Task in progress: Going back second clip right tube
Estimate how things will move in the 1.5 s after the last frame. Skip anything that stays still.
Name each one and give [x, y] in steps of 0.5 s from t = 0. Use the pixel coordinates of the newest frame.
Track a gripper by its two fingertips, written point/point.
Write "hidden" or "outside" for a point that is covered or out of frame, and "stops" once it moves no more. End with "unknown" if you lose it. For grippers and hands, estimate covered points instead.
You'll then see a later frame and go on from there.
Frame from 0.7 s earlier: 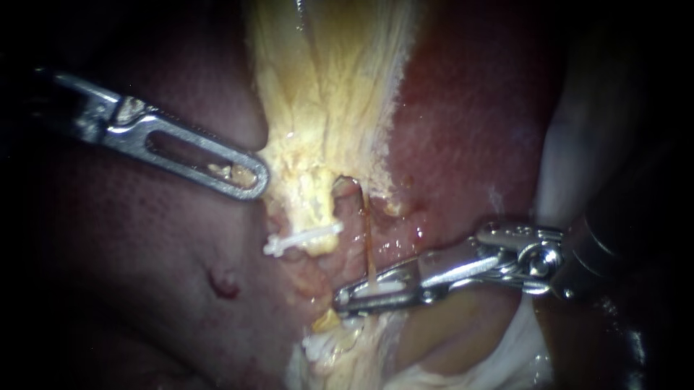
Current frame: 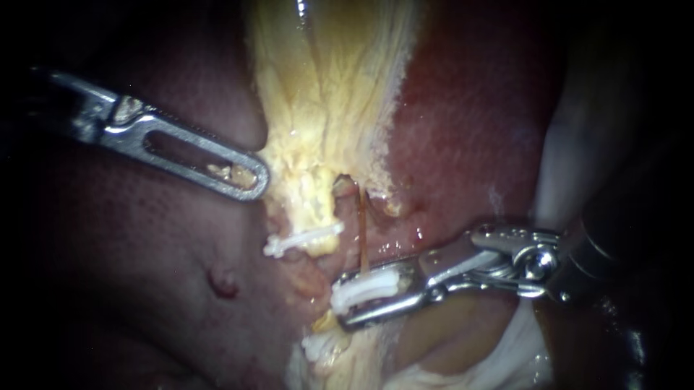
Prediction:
left gripper: [266, 182]/[262, 188] [263, 182]/[260, 188] [262, 182]/[258, 188] [276, 193]/[273, 200]
right gripper: [337, 282]/[344, 323] [360, 258]/[364, 310] [400, 217]/[408, 279] [430, 195]/[438, 259]

